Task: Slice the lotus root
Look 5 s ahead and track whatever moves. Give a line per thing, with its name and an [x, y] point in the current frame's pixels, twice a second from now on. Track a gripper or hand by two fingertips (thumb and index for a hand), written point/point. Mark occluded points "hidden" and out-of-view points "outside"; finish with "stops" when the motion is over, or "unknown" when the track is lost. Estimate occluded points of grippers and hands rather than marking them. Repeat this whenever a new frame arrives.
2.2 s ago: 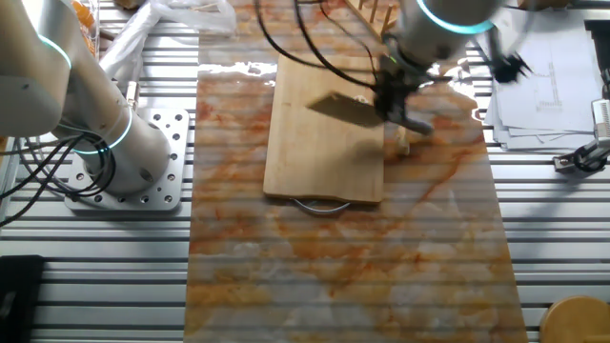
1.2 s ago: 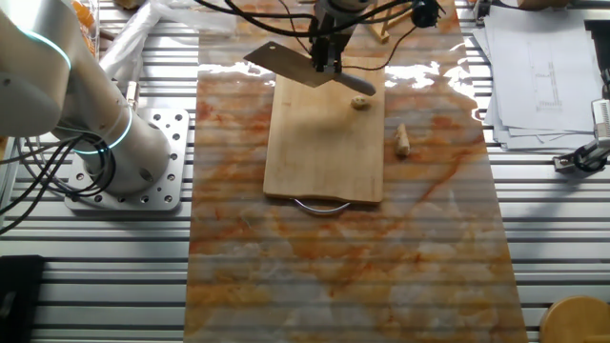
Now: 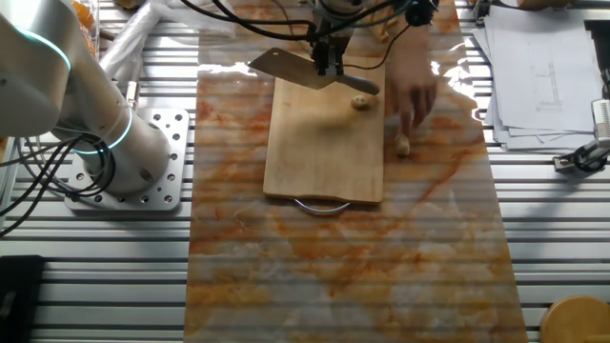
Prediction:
steel cleaver: [307, 71] [307, 71] [307, 71] [307, 71] [307, 71] [307, 71] [307, 70] [307, 70] [311, 71] [315, 67] [320, 63]
tapered lotus root piece: [402, 141] [401, 130] [381, 135] [355, 142] [349, 140] [347, 134] stops
human hand: [396, 129]/[406, 136] [393, 125]/[403, 137] [371, 129]/[381, 143] [345, 135]/[353, 151] [354, 113]/[363, 125] [370, 73]/[380, 81] [350, 36]/[364, 48] [348, 51]/[366, 67] [350, 76]/[375, 91] [361, 71]/[382, 81] [372, 65]/[390, 71]

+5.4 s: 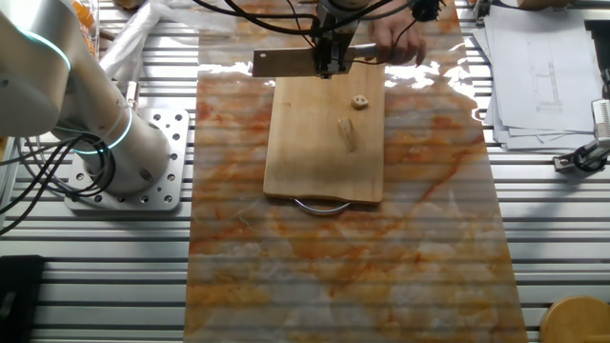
steel cleaver: [323, 60] [322, 59] [324, 60] [328, 73] [335, 94] [341, 111] [340, 109] [339, 107] stops
human hand: [380, 61]/[396, 64] [380, 51]/[393, 56] [379, 37]/[389, 44] outside outside outside outside outside outside outside outside
gripper: [319, 64]/[319, 73] [319, 67]/[319, 68] [320, 69]/[320, 70] [327, 83]/[327, 84] [338, 103]/[338, 103] [338, 120]/[338, 120] [336, 119]/[336, 120] [336, 117]/[337, 117] stops

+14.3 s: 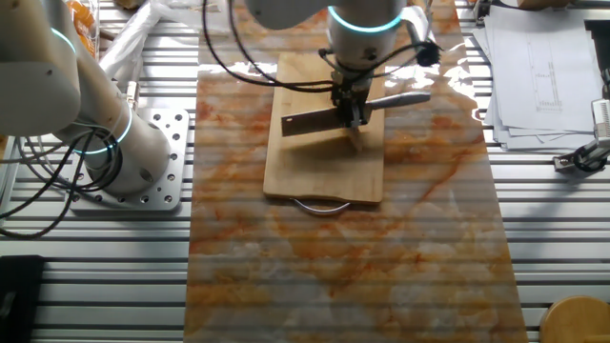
steel cleaver: [347, 115] [347, 116] [347, 117] [348, 117] [345, 110] [347, 115] [348, 113] [348, 107] [348, 101] [345, 111] [344, 113]
gripper: [344, 123]/[344, 124] [343, 126]/[344, 127] [344, 127]/[344, 127] [344, 127]/[345, 127] [342, 119]/[343, 119] [345, 124]/[345, 125] [345, 127]/[345, 127] [339, 106]/[339, 106] [344, 111]/[345, 111] [343, 121]/[343, 121] [339, 122]/[340, 123]

